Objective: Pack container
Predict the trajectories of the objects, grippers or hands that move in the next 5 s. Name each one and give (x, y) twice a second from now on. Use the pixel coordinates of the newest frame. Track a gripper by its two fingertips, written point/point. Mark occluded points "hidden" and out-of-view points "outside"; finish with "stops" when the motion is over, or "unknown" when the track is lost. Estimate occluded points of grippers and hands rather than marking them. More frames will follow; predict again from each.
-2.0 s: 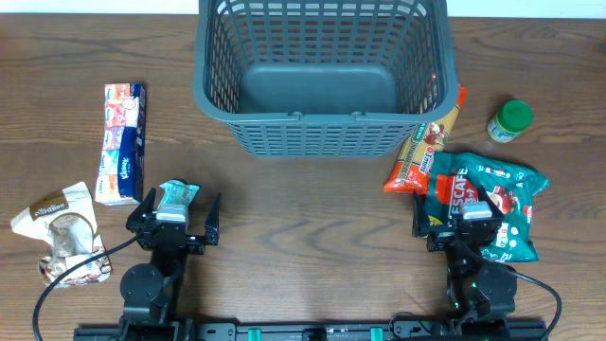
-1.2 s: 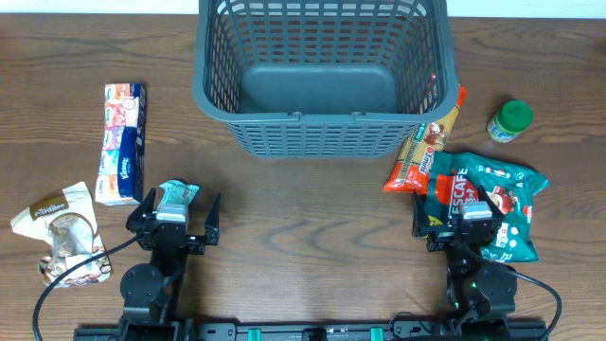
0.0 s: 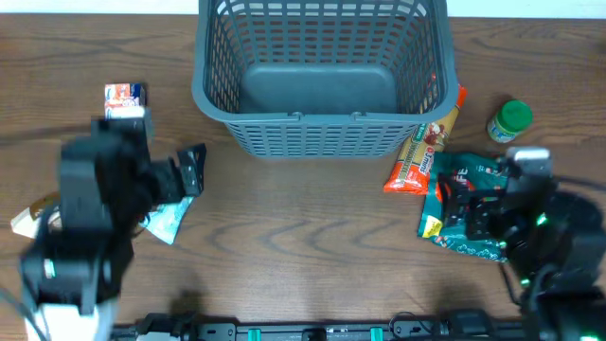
left gripper: (197, 148)/(197, 186) (199, 148)/(199, 180) (171, 145)/(174, 177) (149, 142)/(153, 174) stops
right gripper: (447, 222)/(443, 178) (472, 261)/(459, 214) (489, 186)/(493, 146) (507, 126)/(521, 93) (534, 133)/(522, 97) (561, 140)/(523, 100) (549, 130)/(502, 99) (537, 128)/(488, 102) (536, 126)/(489, 101) (528, 136)/(482, 112) (525, 142)/(478, 119)

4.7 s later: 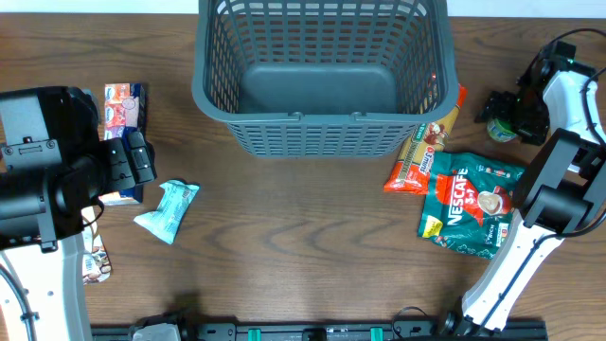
green-lidded jar: (509, 121) (509, 121) (509, 120) (509, 120) (517, 115) (523, 76) (443, 20) (404, 55) (366, 91) (358, 98) (358, 98)
right gripper: (525, 141)/(478, 117) (523, 141)/(481, 119) (520, 137)/(486, 119) (519, 136)/(488, 119) (526, 132)/(495, 115) (529, 94)/(501, 76) (442, 44)/(421, 24) (409, 73)/(386, 59) (376, 102)/(352, 93) (380, 71)/(359, 51) (478, 73)/(450, 41)

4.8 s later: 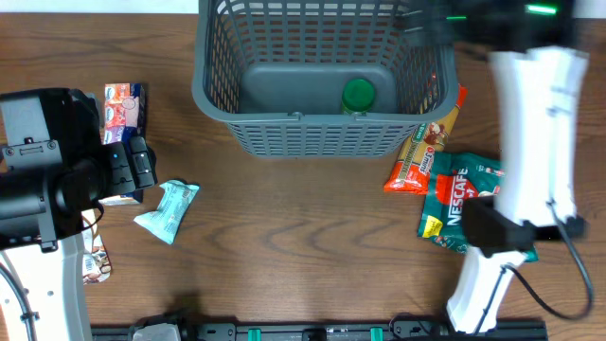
green Nescafe bag: (482, 206) (482, 206) (482, 206) (482, 204) (481, 202) (481, 201) (483, 189) (480, 194) (509, 175) (527, 85) (405, 62)
right gripper: (415, 45)/(400, 15) (574, 114)/(525, 80) (526, 222)/(513, 201) (516, 213)/(502, 193) (506, 205)/(490, 186) (496, 197)/(478, 178) (496, 186)/(486, 171) (493, 189)/(486, 177) (528, 169)/(523, 156) (557, 96)/(555, 81) (428, 63)/(422, 49)

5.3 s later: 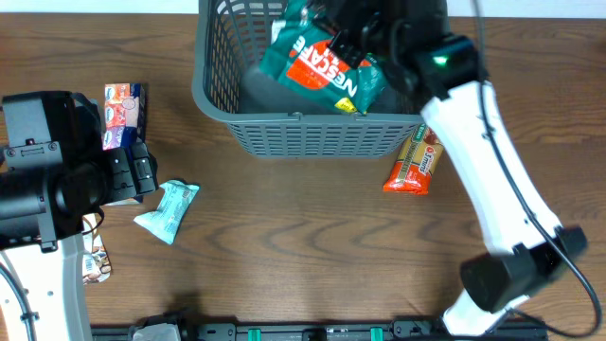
green Nescafe bag: (325, 63) (322, 88) (324, 94) stops
right gripper: (341, 53)/(331, 40) (319, 84)/(305, 70) (316, 108)/(293, 93) (498, 37)/(476, 15) (545, 94)/(504, 63) (505, 137)/(466, 88) (486, 153)/(450, 108) (469, 157)/(432, 122) (460, 164)/(419, 130) (452, 158)/(419, 133) (441, 144)/(423, 132)

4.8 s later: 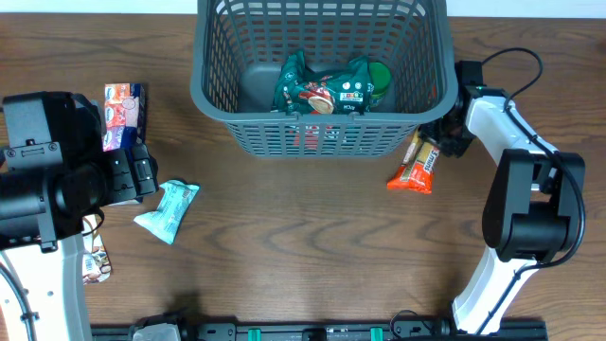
orange spaghetti packet: (428, 136) (430, 133) (444, 135) (470, 139) (551, 76) (419, 36) (337, 44) (331, 93) (331, 100) (331, 108) (331, 116)
left gripper: (151, 154)/(155, 185) (151, 154)/(155, 185) (151, 154)/(155, 185) (151, 154)/(155, 185) (151, 154)/(155, 185) (151, 154)/(155, 185) (151, 154)/(155, 185) (151, 154)/(155, 185) (150, 171)/(169, 196) (149, 188)/(184, 207) (148, 205)/(198, 218)
right gripper: (441, 146)/(423, 133) (440, 141)/(423, 130) (452, 143)/(436, 131) (476, 145)/(460, 134) (547, 104)/(528, 92) (436, 63)/(424, 36) (347, 59)/(347, 34) (341, 104)/(345, 83) (391, 92)/(399, 65) (442, 80)/(453, 47) (492, 68)/(508, 28)

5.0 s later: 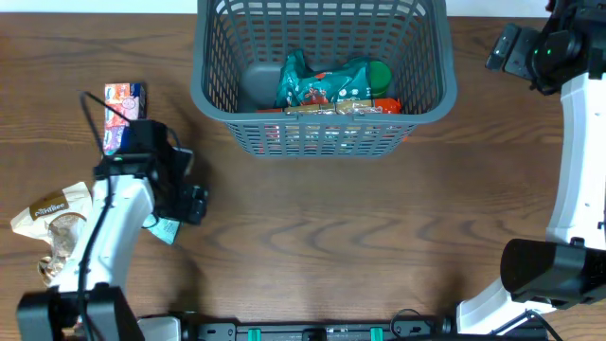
small light teal packet: (168, 211) (168, 211) (176, 209) (172, 191) (209, 105) (246, 19) (272, 53) (266, 84) (257, 92) stops
left gripper: (148, 205)/(198, 218) (153, 208)/(203, 223) (171, 210)/(187, 214) (167, 193)/(184, 196) (200, 105)/(214, 114) (233, 16)/(243, 31) (258, 52)/(270, 64) (257, 79)/(273, 95) (200, 51)/(204, 81) (102, 47)/(104, 83) (123, 81)/(128, 108)
right gripper: (492, 68)/(508, 28) (489, 70)/(504, 31) (489, 70)/(504, 31) (489, 70)/(504, 31) (505, 70)/(522, 34) (521, 70)/(540, 36) (546, 82)/(572, 49) (554, 88)/(584, 55) stops

